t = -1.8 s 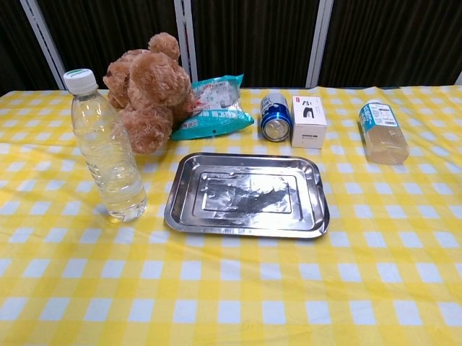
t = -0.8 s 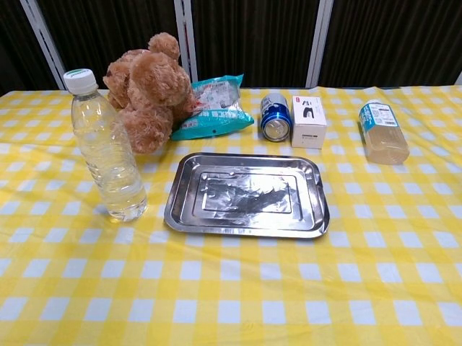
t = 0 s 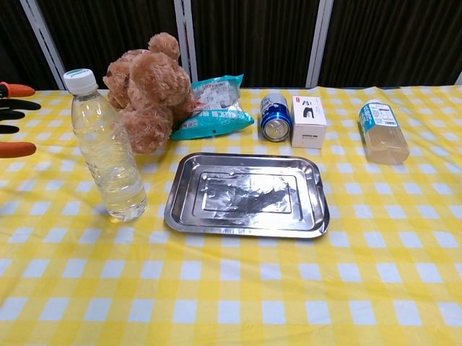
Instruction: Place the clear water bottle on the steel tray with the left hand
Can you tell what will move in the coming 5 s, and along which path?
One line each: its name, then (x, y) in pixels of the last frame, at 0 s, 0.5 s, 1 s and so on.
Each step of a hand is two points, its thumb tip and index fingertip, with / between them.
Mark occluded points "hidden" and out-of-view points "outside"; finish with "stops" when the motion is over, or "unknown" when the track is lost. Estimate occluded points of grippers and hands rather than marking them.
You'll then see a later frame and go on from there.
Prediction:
clear water bottle with white cap: (107, 148) (107, 148) (107, 148) (105, 142) (103, 131) (137, 100) (176, 58) (183, 14) (160, 35) (153, 45) (110, 32)
left robot hand: (35, 149)/(34, 92) (75, 167)/(74, 109) (109, 178)/(107, 123) (124, 172)/(121, 131) (126, 156)/(126, 132) (160, 131)/(161, 106) (198, 75)/(197, 60) (207, 21)/(207, 12) (186, 56)/(185, 33) (178, 66)/(178, 45) (132, 44)/(135, 30)

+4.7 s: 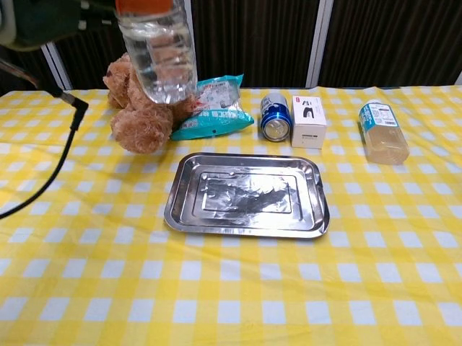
clear water bottle with white cap: (152, 4) (82, 50) (89, 68) (196, 83) (191, 78) (75, 63) (54, 64) (165, 83) (213, 105) (226, 130) (229, 140)
left robot hand: (172, 3)/(172, 0) (105, 71)/(110, 50) (110, 92)/(113, 72) (217, 106)/(218, 87) (214, 105)/(214, 84) (88, 85)/(95, 65) (67, 83)/(76, 64) (186, 109)/(186, 87) (232, 132)/(229, 110) (244, 154)/(240, 131) (249, 170)/(244, 145)

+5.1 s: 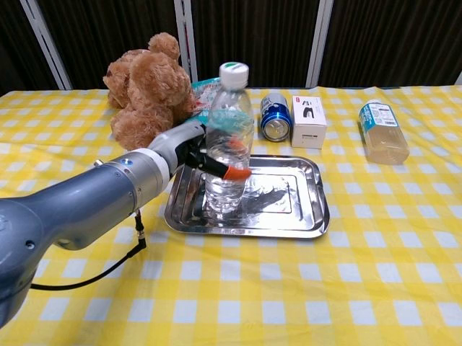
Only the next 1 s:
clear water bottle with white cap: (230, 141) (229, 143) (220, 143)
left robot hand: (250, 173)/(245, 148) (250, 185)/(244, 137) (194, 167)/(191, 108)

